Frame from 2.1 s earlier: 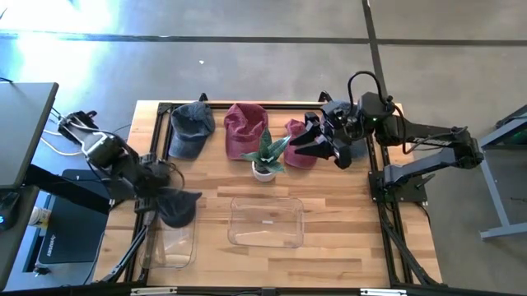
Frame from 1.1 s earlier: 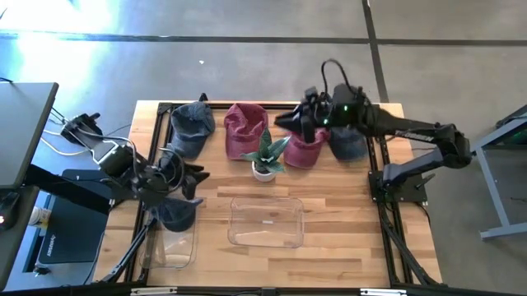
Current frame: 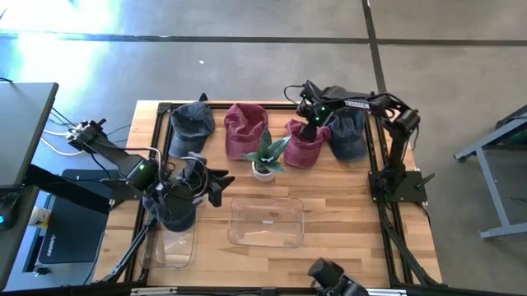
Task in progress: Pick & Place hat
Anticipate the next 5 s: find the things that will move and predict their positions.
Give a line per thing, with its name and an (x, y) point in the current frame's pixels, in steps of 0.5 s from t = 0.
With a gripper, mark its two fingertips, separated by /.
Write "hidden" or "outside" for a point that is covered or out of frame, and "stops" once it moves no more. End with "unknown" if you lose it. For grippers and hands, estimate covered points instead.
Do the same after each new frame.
maroon baseball cap: (306, 144) (306, 144) (306, 144) (306, 144) (306, 142) (307, 137) (309, 137) (311, 143) (314, 148) (317, 153) (321, 156)
robot's left gripper: (230, 172)/(236, 177) (231, 170)/(236, 178) (233, 176)/(237, 187) (241, 170)/(246, 180) (244, 174)/(248, 183) (244, 172)/(248, 182) (244, 166)/(249, 175) (249, 153)/(255, 161) (263, 136)/(268, 146) (293, 127)/(297, 138) (311, 131)/(315, 141)
robot's right gripper: (304, 135)/(306, 130) (309, 123)/(309, 123) (317, 150)/(318, 144) (309, 177)/(307, 165) (302, 174)/(300, 163) (299, 160)/(300, 152) (301, 146)/(301, 145) (320, 130)/(320, 129) (326, 122)/(326, 122) stops

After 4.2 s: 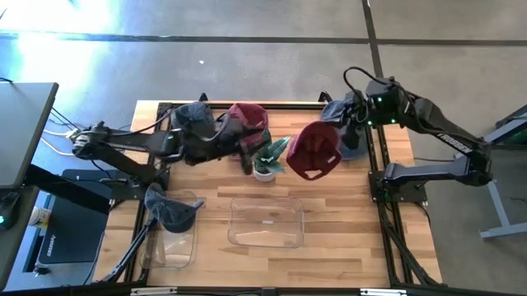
maroon baseball cap: (315, 150) (319, 154) (323, 158) (325, 155) (316, 135) (311, 140) (324, 168) (333, 193) (329, 197) (320, 192) (319, 188)
robot's left gripper: (268, 126)/(273, 136) (303, 126)/(308, 140) (314, 133)/(316, 139) (314, 131)/(315, 131) (289, 101)/(289, 101) (293, 109)/(293, 109) (300, 135)/(300, 135) (299, 150)/(303, 159) (294, 174)/(296, 184) (300, 167)/(303, 177) (300, 179)/(301, 189)
robot's right gripper: (325, 122)/(325, 122) (326, 124)/(326, 124) (326, 124)/(326, 124) (335, 117)/(335, 116) (348, 127)/(350, 118) (330, 127)/(333, 113) (323, 139)/(323, 137) (341, 171)/(341, 170) (329, 173)/(330, 173) (326, 167)/(330, 164) (331, 178)/(331, 173)

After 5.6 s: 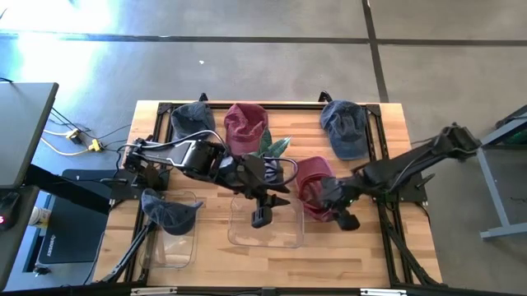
maroon baseball cap: (319, 188) (319, 196) (322, 178) (319, 173) (316, 172) (325, 174) (330, 174) (329, 173) (329, 172) (329, 172) (321, 173)
robot's left gripper: (290, 193)/(290, 203) (288, 193)/(289, 203) (289, 188)/(290, 198) (294, 177)/(296, 187) (294, 177)/(296, 187) (294, 181)/(295, 191) (285, 187)/(286, 196) (268, 203)/(269, 213) (266, 208)/(267, 219) (267, 207)/(268, 218) (265, 201)/(266, 212)
robot's right gripper: (326, 222)/(322, 211) (321, 215)/(321, 214) (320, 171)/(320, 170) (324, 162)/(326, 156) (323, 174)/(326, 167) (335, 180)/(336, 179) (330, 183)/(330, 182) (329, 186)/(329, 186) (333, 191)/(333, 191) (317, 188)/(317, 188) (313, 184)/(313, 184)

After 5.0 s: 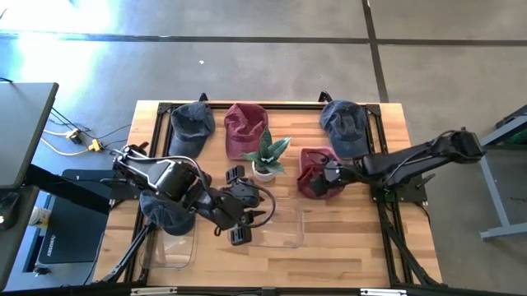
maroon baseball cap: (321, 173) (321, 174) (323, 174) (324, 174) (323, 174) (323, 174) (322, 174) (321, 174) (321, 170) (321, 166) (322, 160)
robot's left gripper: (265, 201)/(266, 212) (266, 192)/(268, 202) (263, 190)/(265, 201) (262, 190)/(264, 200) (261, 190)/(263, 200) (260, 191)/(262, 202) (260, 191)/(261, 201) (260, 192)/(261, 202) (260, 191)/(262, 201) (261, 189)/(263, 199) (293, 167)/(294, 178)
robot's right gripper: (313, 184)/(313, 184) (328, 189)/(328, 189) (331, 184)/(331, 184) (334, 181)/(334, 181) (327, 184)/(327, 184) (334, 181)/(334, 181) (343, 170)/(346, 169) (335, 175)/(342, 168) (338, 160)/(339, 159) (335, 167)/(336, 167) (340, 161)/(340, 161)

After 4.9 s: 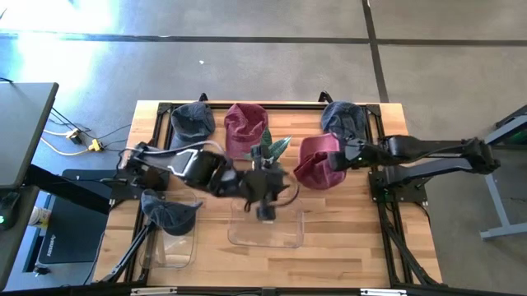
maroon baseball cap: (320, 162) (328, 153) (332, 147) (329, 145) (329, 147) (332, 158) (331, 159) (328, 154) (324, 140) (322, 133) (322, 134)
robot's left gripper: (290, 173)/(291, 184) (295, 152)/(298, 162) (322, 182)/(319, 192) (328, 164)/(322, 179) (324, 157)/(319, 166) (312, 196)/(312, 197) (318, 197)/(318, 197) (334, 183)/(329, 194) (334, 159)/(335, 176) (324, 148)/(326, 164) (322, 142)/(324, 156)
robot's right gripper: (336, 161)/(336, 161) (350, 142)/(350, 142) (343, 146)/(343, 146) (347, 142)/(347, 142) (346, 142)/(346, 142) (348, 154)/(349, 154) (342, 153)/(342, 153) (347, 150)/(348, 150) (339, 133)/(340, 132) (342, 131)/(342, 131) (343, 130)/(343, 130)

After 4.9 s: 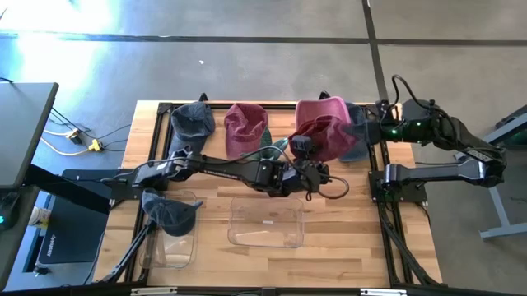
maroon baseball cap: (322, 131) (322, 149) (322, 167) (303, 183) (280, 199) (260, 213) (249, 220) (236, 220) stops
robot's left gripper: (321, 142)/(324, 157) (326, 155)/(326, 160) (328, 189)/(328, 190) (324, 202)/(324, 203) (315, 187)/(315, 188) (273, 200)/(273, 201) (260, 206)/(261, 206) (237, 209)/(238, 209) (222, 215)/(231, 216) (240, 223)/(248, 226) (224, 212)/(230, 214)
robot's right gripper: (343, 129)/(343, 129) (343, 132)/(343, 132) (344, 148)/(344, 147) (338, 138)/(341, 133) (344, 132)/(347, 125) (343, 131)/(347, 122) (342, 131)/(346, 122) (341, 131)/(345, 122) (341, 133)/(344, 124) (340, 138)/(342, 129) (339, 146)/(340, 137)

